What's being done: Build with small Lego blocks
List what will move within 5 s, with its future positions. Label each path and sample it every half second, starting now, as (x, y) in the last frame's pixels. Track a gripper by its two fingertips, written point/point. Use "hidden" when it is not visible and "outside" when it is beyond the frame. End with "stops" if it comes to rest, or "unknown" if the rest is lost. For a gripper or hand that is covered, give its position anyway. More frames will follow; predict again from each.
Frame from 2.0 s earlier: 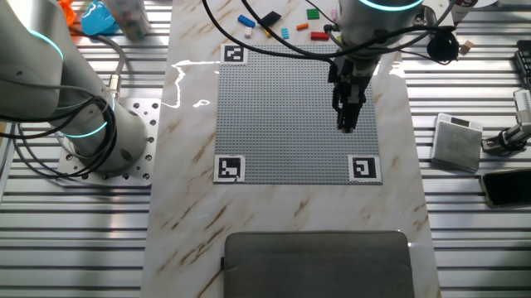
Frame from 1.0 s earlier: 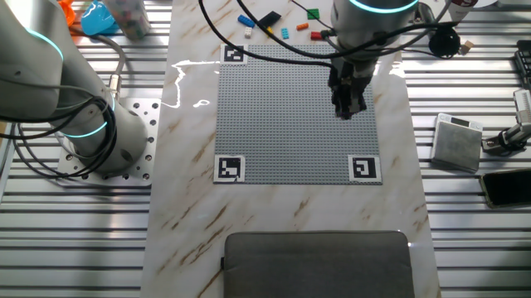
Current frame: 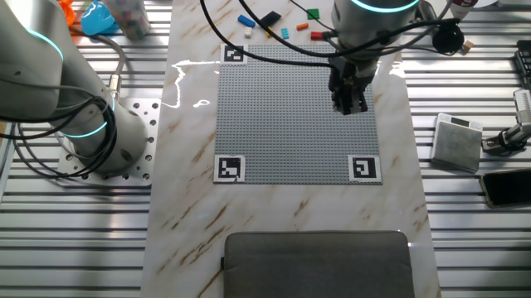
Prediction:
gripper: (339, 108)/(339, 108) (338, 108)/(338, 108) (338, 108)/(338, 108) (338, 108)/(338, 108) (338, 108)/(338, 108) (338, 107)/(338, 107) (345, 88)/(345, 88) (347, 65)/(347, 65) (342, 47)/(342, 47) stops

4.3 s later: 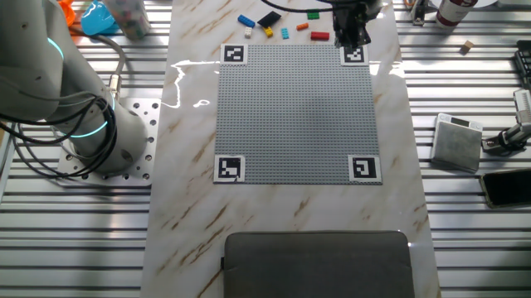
gripper: (338, 45)/(338, 45) (338, 46)/(338, 46) (338, 45)/(338, 45) (331, 16)/(331, 16) (317, 10)/(317, 10) (315, 9)/(315, 9) (315, 10)/(315, 10) (315, 10)/(315, 10) (309, 9)/(309, 9) (286, 12)/(286, 12) (275, 12)/(275, 12)

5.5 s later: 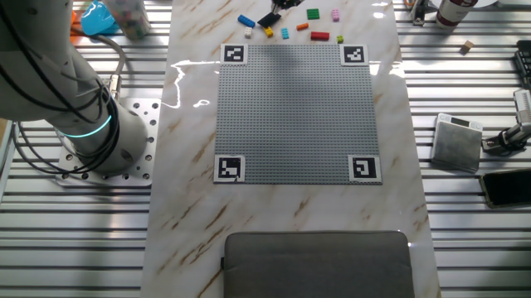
gripper: (275, 12)/(275, 12) (275, 12)/(275, 12) (274, 4)/(274, 4) (269, 1)/(269, 1) (271, 7)/(273, 9) (267, 8)/(277, 14) (261, 3)/(284, 17) stops

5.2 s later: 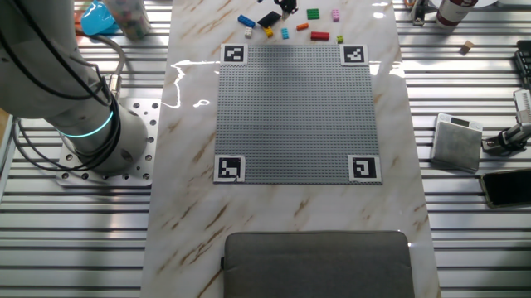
gripper: (261, 2)/(283, 18) outside/(288, 17) (257, 1)/(287, 19) (257, 7)/(287, 24) (257, 8)/(287, 24) (258, 11)/(284, 25) (258, 12)/(282, 25) (257, 13)/(281, 25) (255, 13)/(279, 26) (256, 14)/(277, 25) (258, 14)/(274, 23)

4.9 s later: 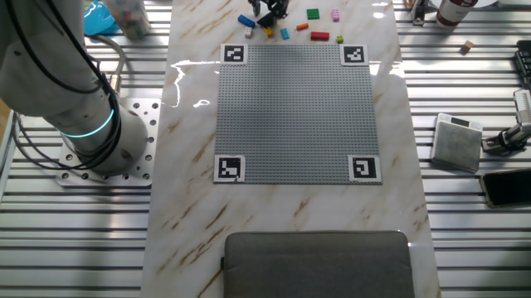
black Lego plate: (267, 20) (264, 20) (268, 17) (274, 17) (281, 23) (287, 28) (290, 33) (290, 36) (291, 44) (292, 53) (295, 68)
gripper: (258, 14)/(275, 24) (262, 17)/(270, 21) (264, 15)/(272, 20) (271, 12)/(280, 17) (279, 20)/(287, 24) (285, 27)/(294, 31) (286, 32)/(295, 36) (286, 33)/(295, 37) (286, 32)/(295, 37) (288, 45)/(297, 50) (291, 66)/(300, 70)

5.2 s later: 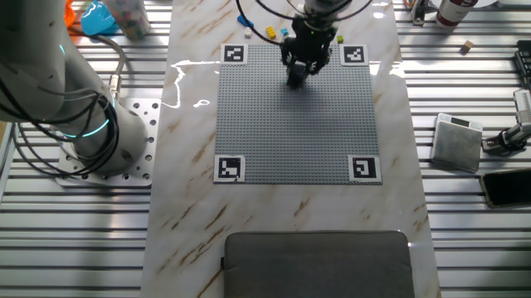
black Lego plate: (296, 76) (297, 77) (296, 77) (304, 89) (311, 96) (317, 104) (322, 103) stops
gripper: (291, 73)/(301, 77) (292, 75)/(301, 79) (292, 75)/(301, 80) (298, 86)/(308, 89) (306, 97)/(316, 99) (312, 104)/(323, 105) (317, 100)/(328, 101) stops

